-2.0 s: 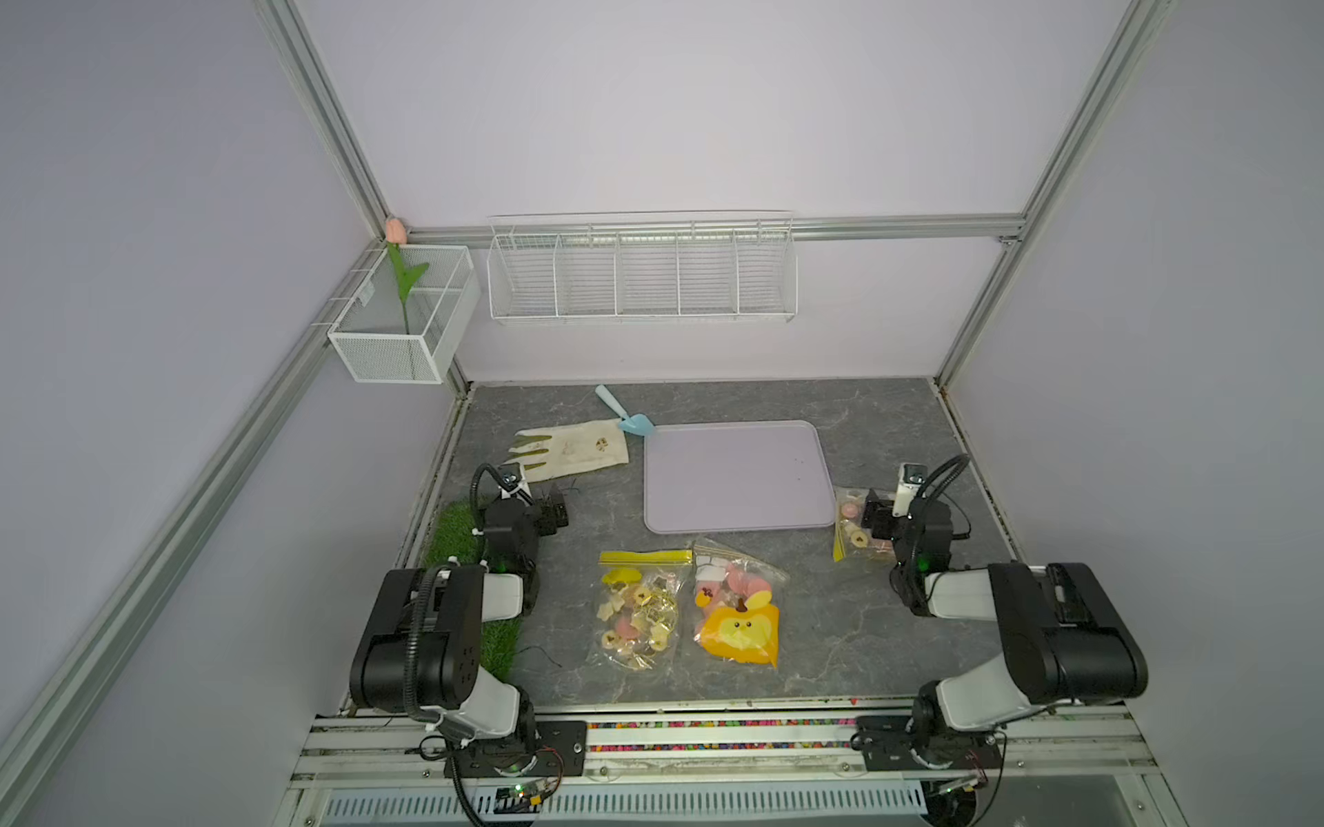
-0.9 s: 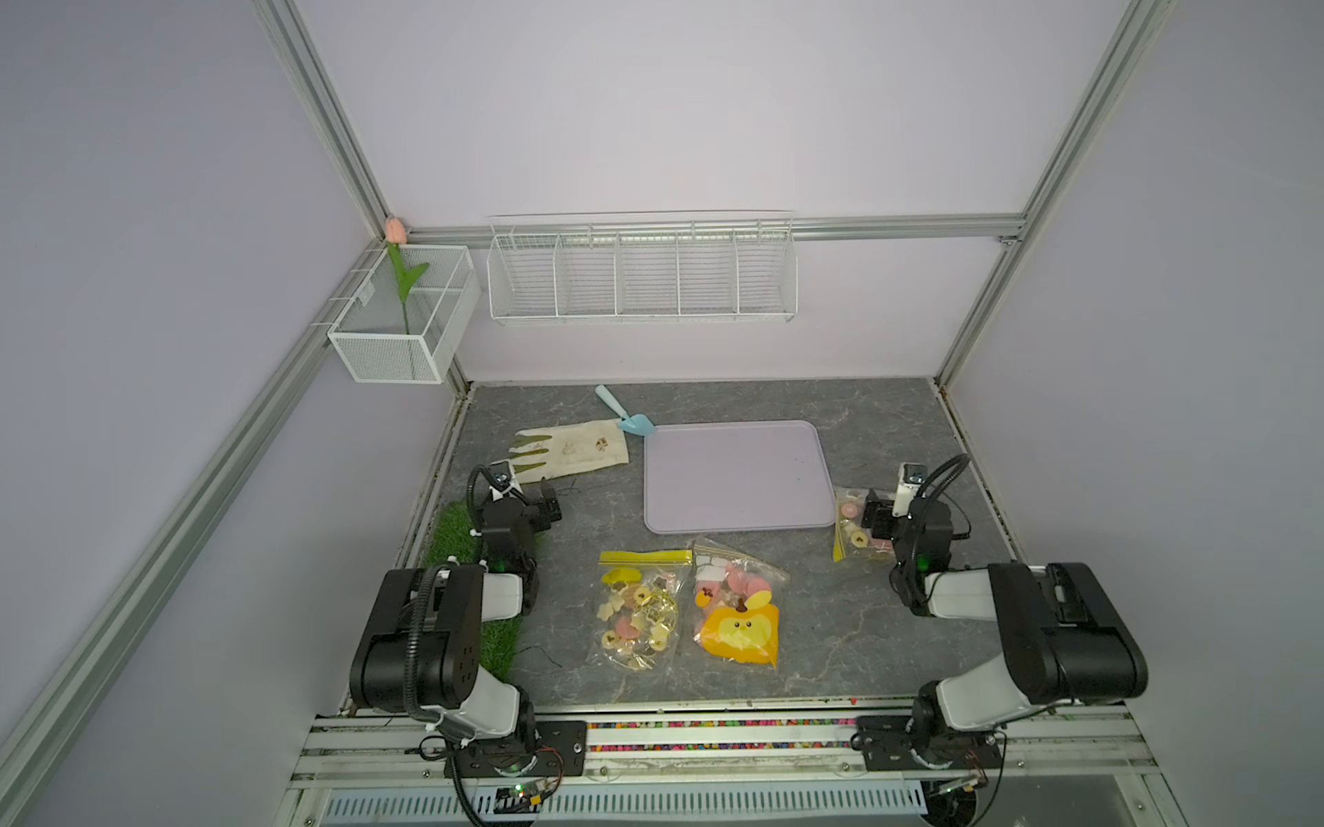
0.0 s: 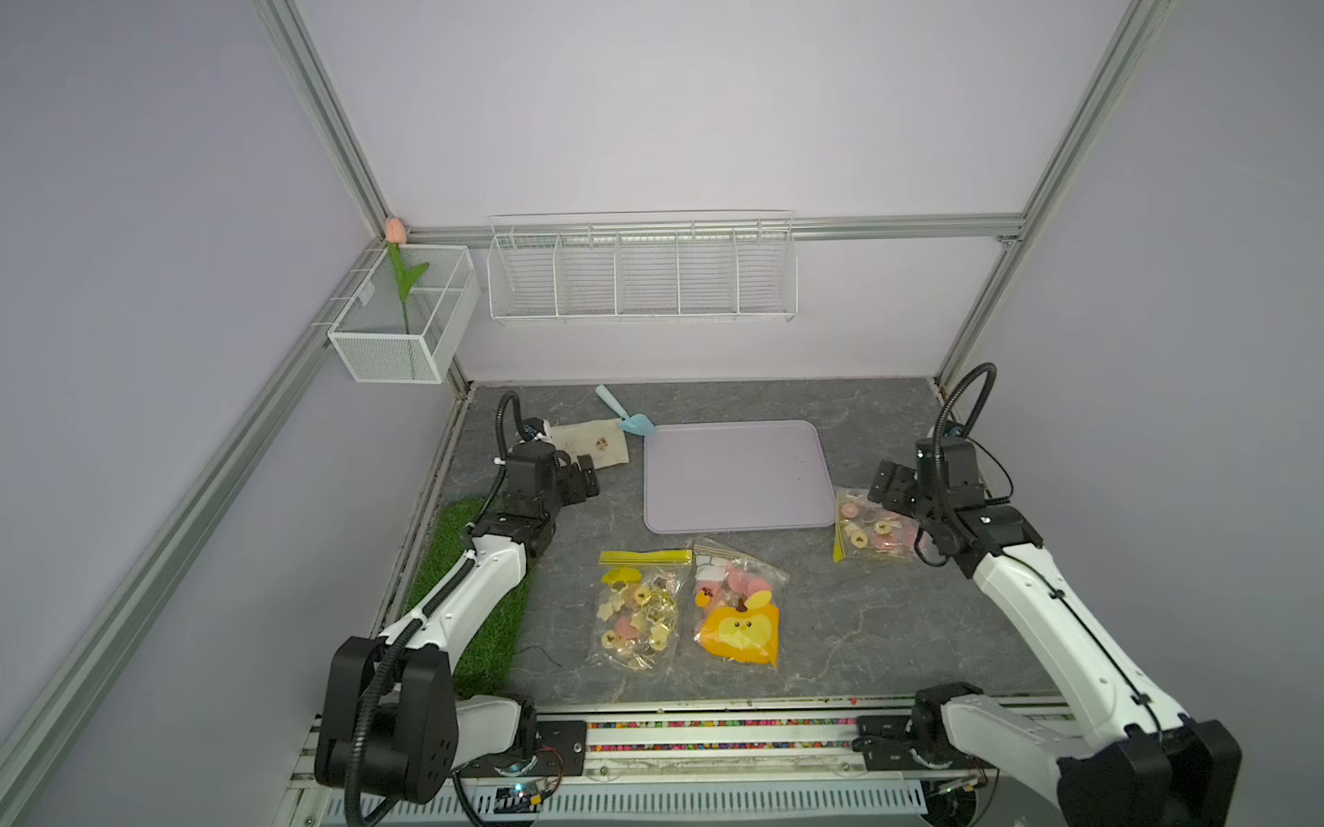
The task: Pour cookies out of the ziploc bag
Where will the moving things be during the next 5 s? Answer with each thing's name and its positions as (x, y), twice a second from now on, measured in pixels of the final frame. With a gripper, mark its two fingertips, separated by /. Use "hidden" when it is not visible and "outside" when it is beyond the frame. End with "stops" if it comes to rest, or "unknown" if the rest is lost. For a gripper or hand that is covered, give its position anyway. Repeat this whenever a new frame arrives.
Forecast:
ziploc bag of cookies with yellow seal: (871, 525) (871, 525) (873, 525) (882, 523) (883, 523) (883, 523) (886, 524) (886, 529) (878, 538) (855, 546) (815, 546)
robot's left gripper: (540, 472)/(590, 462) (591, 493)/(638, 488) (598, 502)/(642, 495) (600, 509)/(643, 502) (600, 513)/(642, 506) (600, 516)/(642, 509) (601, 517)/(643, 511) (613, 513)/(655, 514) (652, 511)/(685, 505) (718, 529)/(741, 510) (752, 520)/(764, 500)
robot's right gripper: (885, 473)/(936, 492) (839, 544)/(883, 568) (831, 551)/(860, 575) (824, 542)/(847, 564) (824, 544)/(843, 563) (836, 543)/(846, 552) (844, 542)/(846, 543) (858, 537)/(859, 538) (866, 539)/(867, 540) (845, 529)/(846, 530) (816, 517)/(817, 518)

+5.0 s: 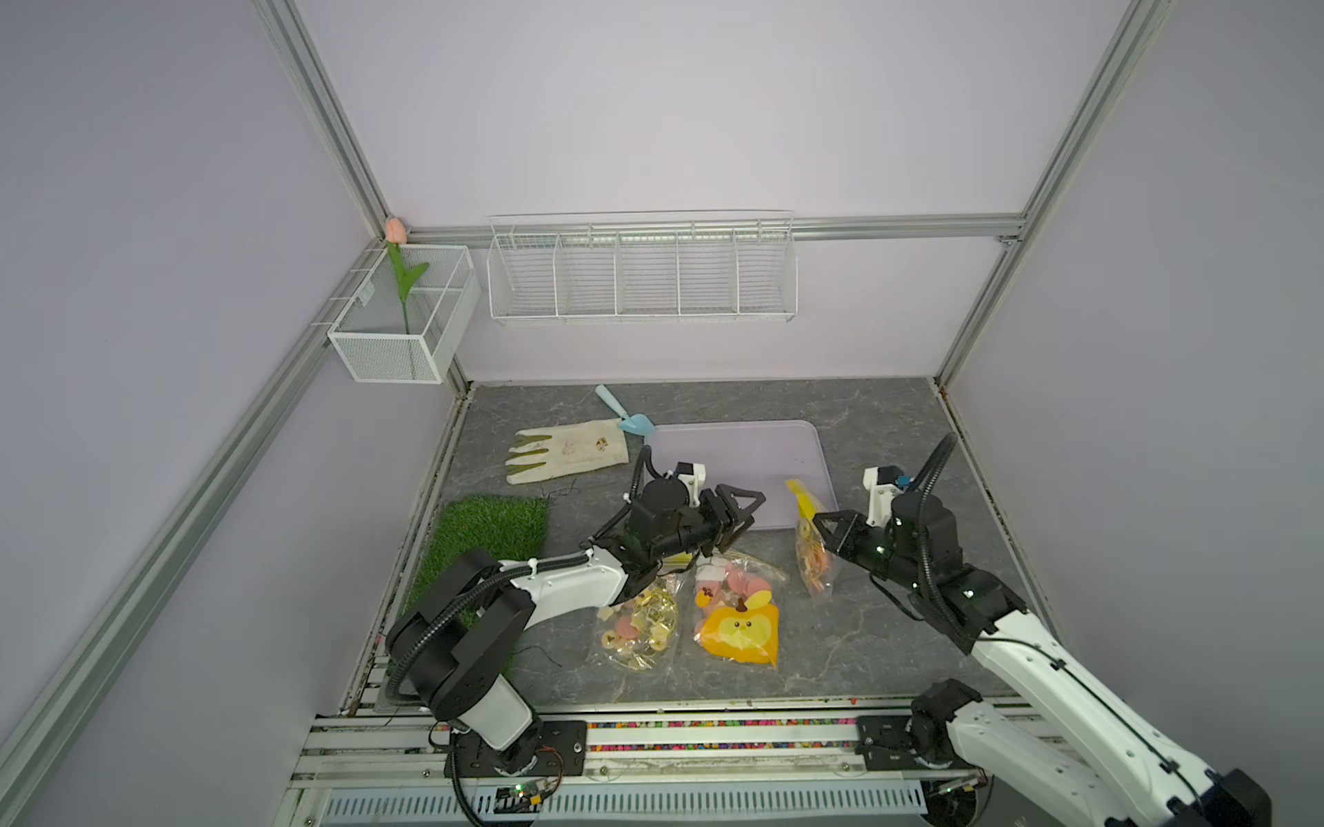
robot's left gripper: (753, 520)/(764, 500) (780, 518)/(787, 497) (788, 505)/(792, 488) (792, 503)/(793, 501) (794, 509)/(796, 507) (800, 535)/(802, 534) (814, 554)/(817, 554) (815, 559)/(819, 559) (815, 558)/(820, 559) (793, 555)/(815, 557) (785, 561)/(804, 562)
robot's right gripper: (816, 517)/(817, 518) (804, 517)/(804, 518) (797, 524)/(798, 524) (798, 528)/(806, 529) (817, 525)/(856, 530) (826, 513)/(861, 526) (814, 519)/(839, 531) (811, 520)/(829, 532) (814, 522)/(822, 527) stops

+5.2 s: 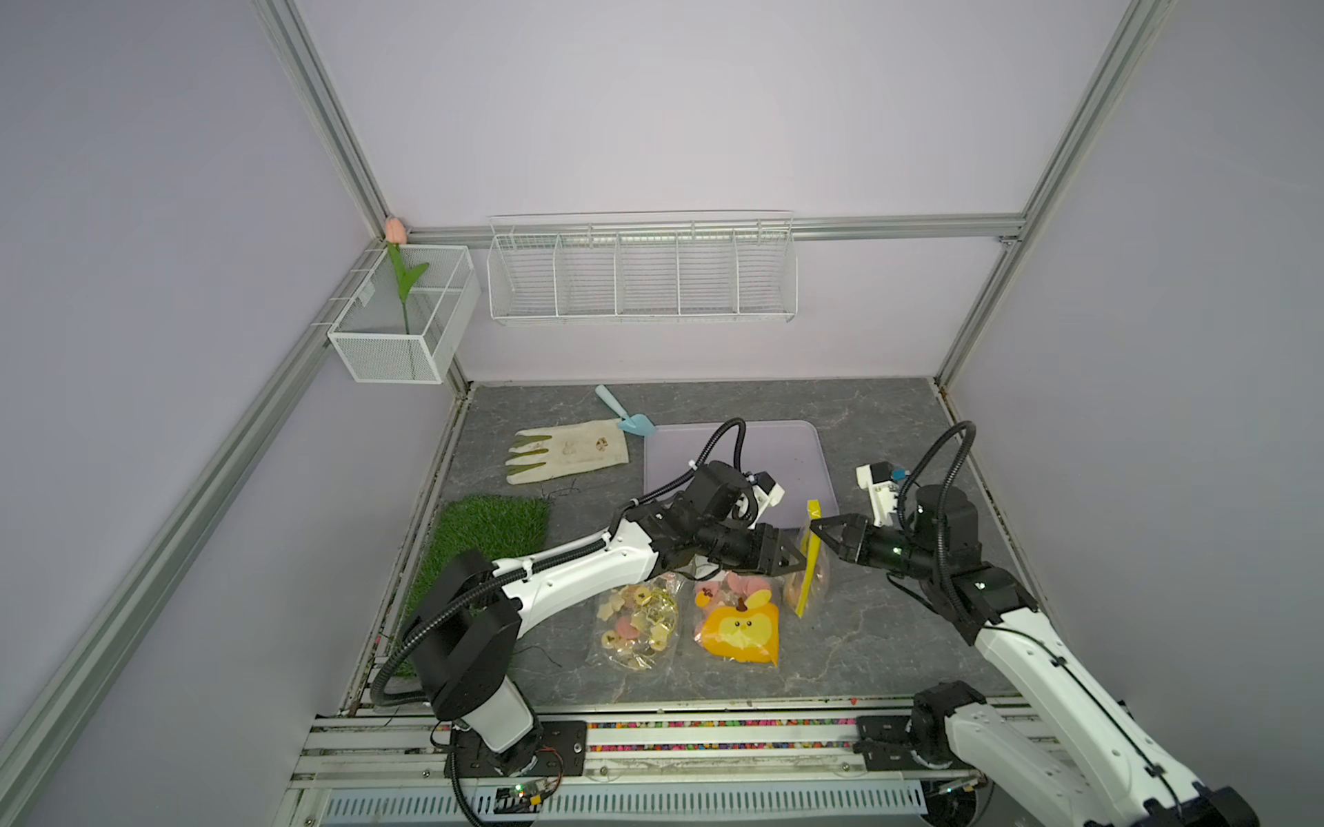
robot's left gripper: (788, 567)/(806, 567) (782, 564)/(801, 562) (788, 557)/(806, 554) (791, 561)/(808, 557) (798, 569)/(815, 564) (815, 591)/(824, 589) (819, 588)/(821, 588) stops
robot's right gripper: (811, 525)/(812, 525) (809, 524)/(810, 524) (808, 524)/(809, 525) (808, 525)/(809, 525) (809, 525)/(810, 525) (819, 525)/(820, 525) (820, 526)/(828, 530) (814, 526)/(841, 540) (814, 539)/(828, 547) (810, 533)/(824, 540) (810, 534)/(813, 535)

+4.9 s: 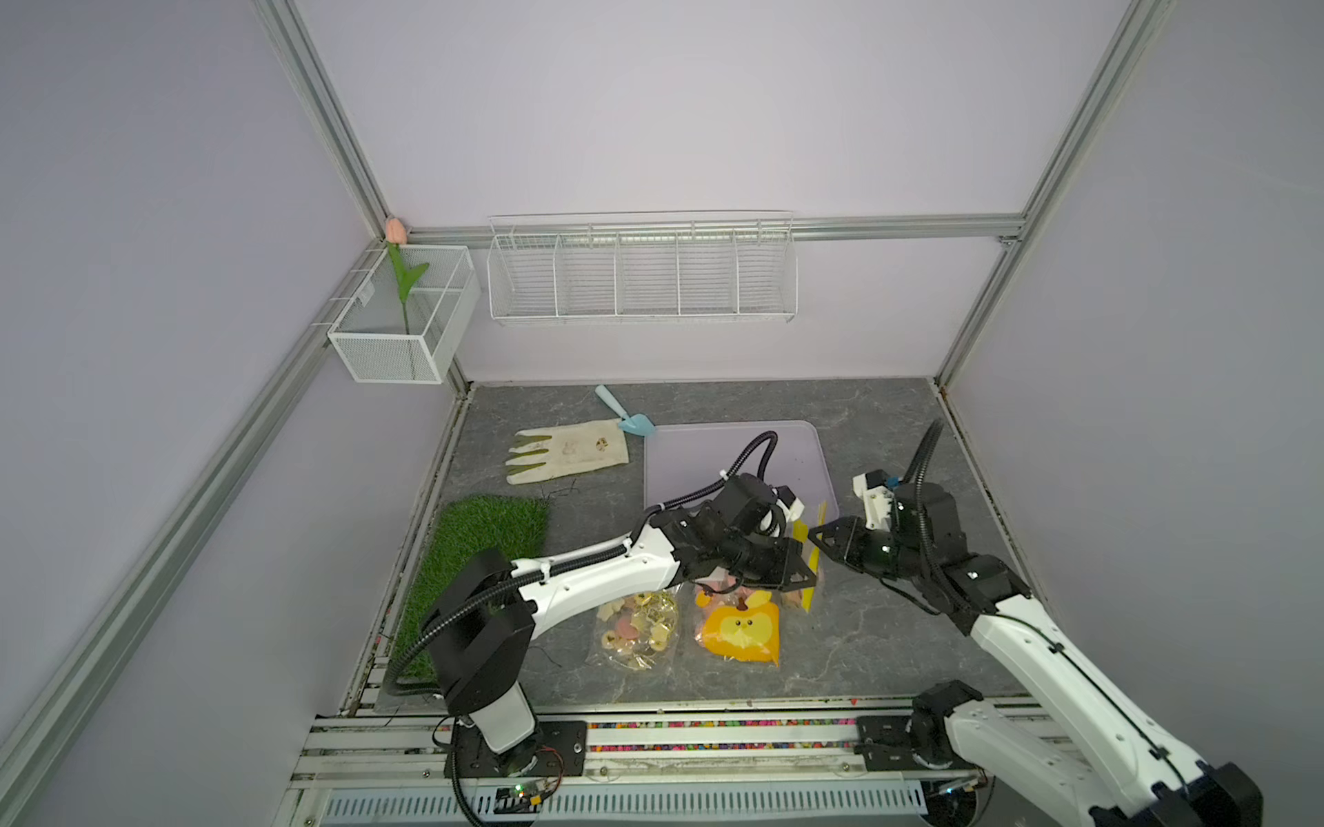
robot's left gripper: (813, 583)/(815, 583) (782, 571)/(801, 572) (778, 572)/(799, 573) (779, 571)/(801, 573) (786, 572)/(807, 574) (788, 574)/(808, 576) (799, 576)/(816, 578) stops

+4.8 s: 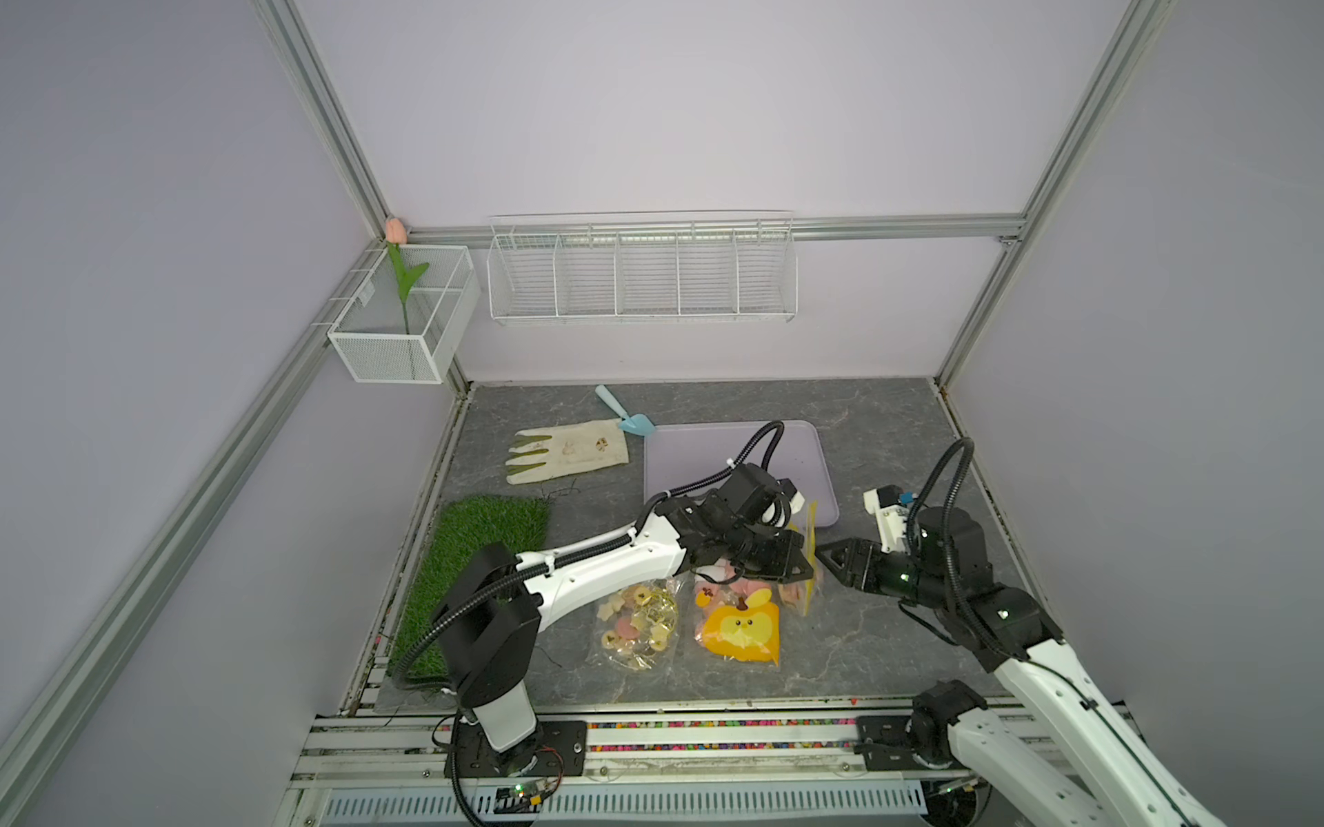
robot's left gripper: (810, 576)/(812, 576) (809, 576)/(811, 576) (809, 575)/(811, 576) (809, 575)/(811, 575) (810, 575)/(812, 575) (809, 574)/(811, 574) (802, 570)/(812, 571) (798, 569)/(813, 570) (805, 569)/(807, 569) (802, 562)/(804, 563) (784, 560)/(786, 560)

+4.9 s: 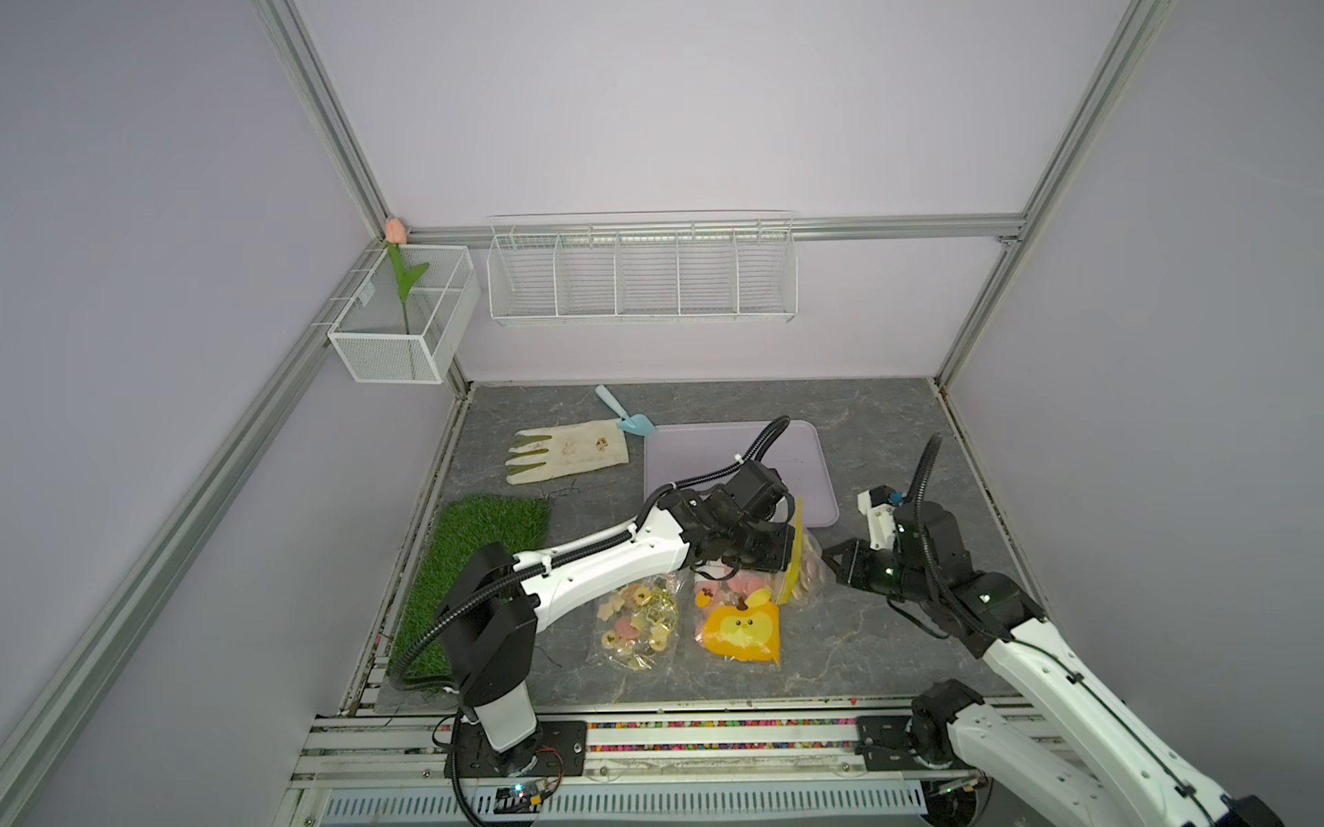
robot's right gripper: (823, 553)/(824, 554) (812, 548)/(829, 552) (797, 550)/(812, 552) (795, 549)/(808, 552) (792, 545)/(803, 547) (793, 544)/(800, 546) (792, 547)/(793, 547) (795, 546)/(796, 546) stops

